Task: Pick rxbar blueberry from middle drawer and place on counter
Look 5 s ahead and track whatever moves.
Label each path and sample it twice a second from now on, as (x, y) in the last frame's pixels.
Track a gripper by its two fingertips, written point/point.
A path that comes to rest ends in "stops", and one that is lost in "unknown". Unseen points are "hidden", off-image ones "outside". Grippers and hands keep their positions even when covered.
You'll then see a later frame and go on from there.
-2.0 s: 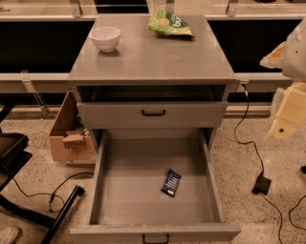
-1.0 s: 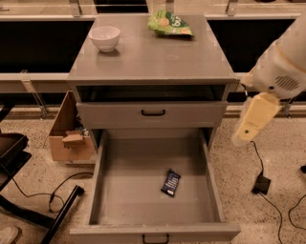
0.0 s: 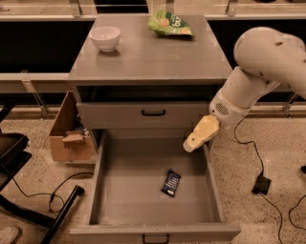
robot gripper with yellow fingers: (187, 149)/(225, 125) (179, 150)/(224, 135) (170, 154)/(216, 149) (160, 159)/(206, 164) (157, 164)/(201, 177) (157, 166)/(200, 181) (157, 170)/(199, 184) (157, 169)/(198, 183) stops

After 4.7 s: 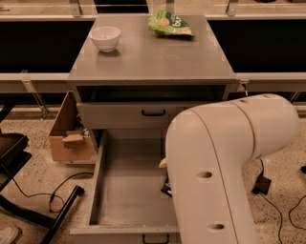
robot gripper with yellow fingers: (159, 166)/(198, 180) (158, 168)/(197, 182) (154, 169)/(193, 183) (150, 170)/(189, 183) (151, 173)/(189, 186) (152, 176)/(188, 188) (152, 179)/(187, 190) (157, 180)/(183, 188) (164, 183)/(178, 187) (165, 183)/(177, 187) (168, 183)/(181, 187)

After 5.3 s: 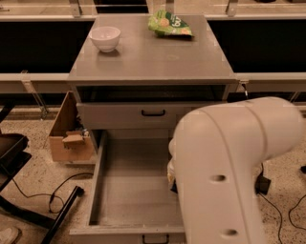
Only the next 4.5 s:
dark blue rxbar blueberry bar: (179, 184) (191, 167) (203, 151) (208, 126) (199, 84) (171, 56) (148, 41) (148, 47) (158, 56) (152, 55)
robot gripper with yellow fingers: (171, 184)/(185, 188) (181, 166)/(199, 170) (192, 148)/(212, 153) (196, 123)/(218, 128) (186, 84)/(209, 88) (158, 56)/(182, 59) (137, 41)/(159, 43) (138, 46)/(157, 49) (149, 55)/(166, 59) (144, 54)/(160, 58)

